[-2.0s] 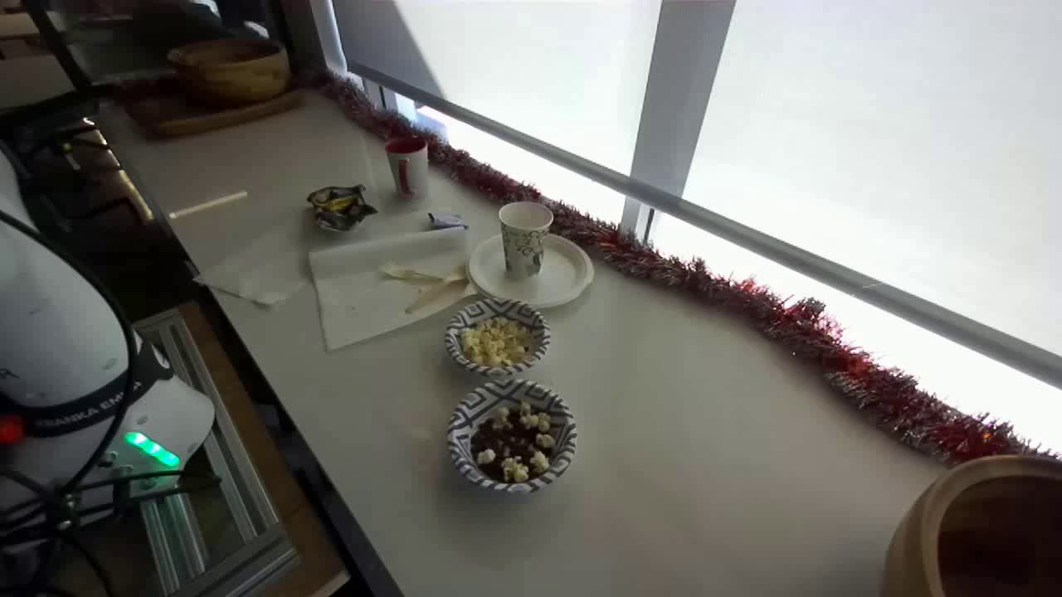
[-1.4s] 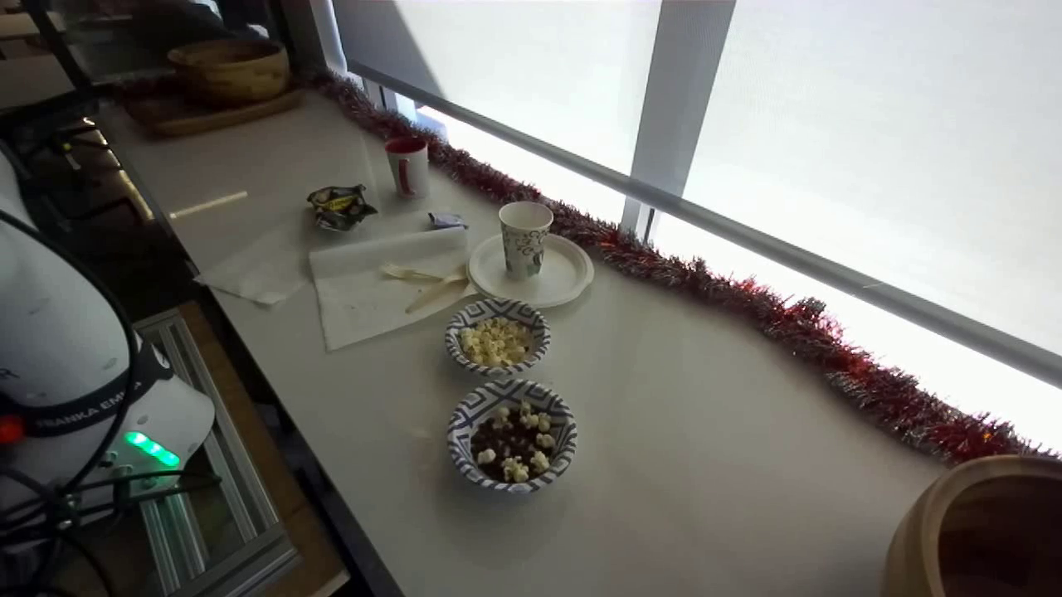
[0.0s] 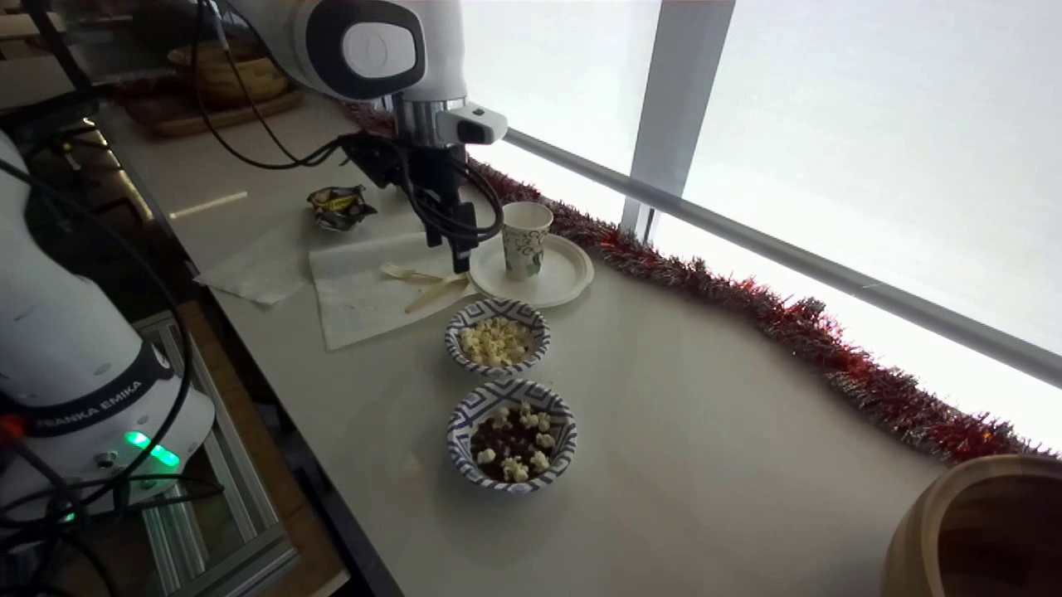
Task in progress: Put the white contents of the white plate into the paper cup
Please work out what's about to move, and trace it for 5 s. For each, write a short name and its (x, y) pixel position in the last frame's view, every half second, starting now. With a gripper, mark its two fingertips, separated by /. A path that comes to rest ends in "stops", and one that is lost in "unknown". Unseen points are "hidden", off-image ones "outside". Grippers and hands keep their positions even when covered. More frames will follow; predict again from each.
patterned paper bowl: (498, 338) (498, 338) (498, 338) (498, 338) (498, 338) (498, 338) (498, 338) (502, 334) (507, 307) (509, 249) (510, 191)
white popcorn: (496, 343) (496, 343) (496, 343) (496, 343) (496, 343) (496, 343) (496, 343) (501, 339) (505, 312) (507, 255) (509, 197)
gripper: (462, 270)/(437, 246) (470, 288)/(444, 265) (484, 300)/(459, 277) (482, 324)/(464, 307) (485, 322)/(467, 308) (487, 317)/(473, 310) (487, 317)/(476, 312) (484, 316)/(480, 314) (485, 307)/(483, 307) (485, 278)/(484, 278) (481, 191)/(479, 190)

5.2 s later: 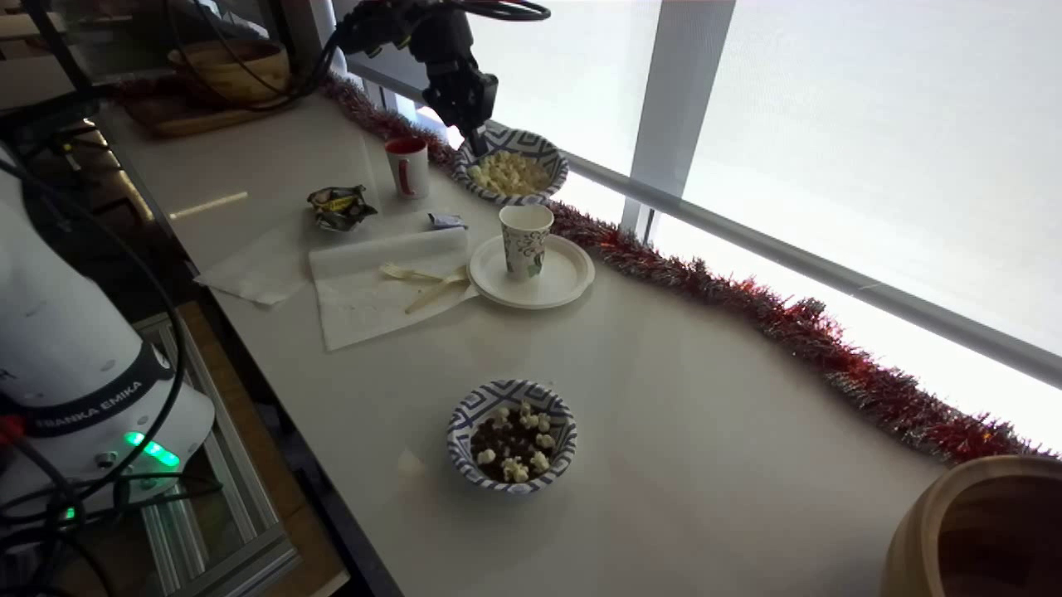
patterned paper bowl: (511, 168) (507, 137) (499, 148) (504, 152) (508, 156) stops
white popcorn: (509, 174) (506, 145) (496, 156) (500, 159) (504, 163) (509, 166) (510, 167) (511, 175) (514, 187) stops
gripper: (483, 152)/(481, 152) (480, 120)/(478, 119) (475, 126)/(473, 126) (473, 128)/(472, 127) (483, 133)/(482, 132) (494, 130)/(493, 128) (498, 129)/(497, 127) (495, 125)/(494, 123) (497, 131)/(496, 129) (494, 128)/(493, 126) (495, 122)/(494, 120)

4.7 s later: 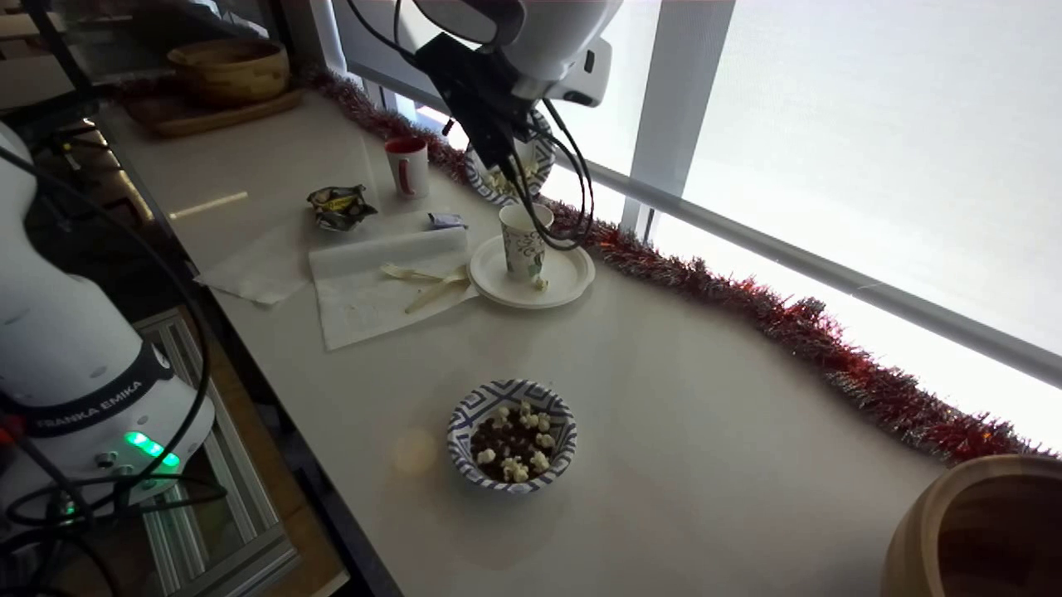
patterned paper bowl: (509, 159) (516, 158) (516, 156) (516, 154) (516, 152) (516, 151) (531, 136) (574, 190) (627, 313) (642, 375) (642, 376)
white popcorn: (514, 186) (521, 186) (524, 183) (526, 183) (526, 206) hidden hidden hidden hidden hidden hidden
gripper: (493, 125)/(492, 123) (500, 126)/(499, 124) (502, 130)/(502, 128) (504, 120)/(503, 118) (504, 121)/(503, 119) (503, 119)/(502, 117) (509, 102)/(508, 100) (544, 159)/(542, 158) (594, 282)/(592, 281) (611, 344)/(601, 339) (593, 266)/(556, 249)

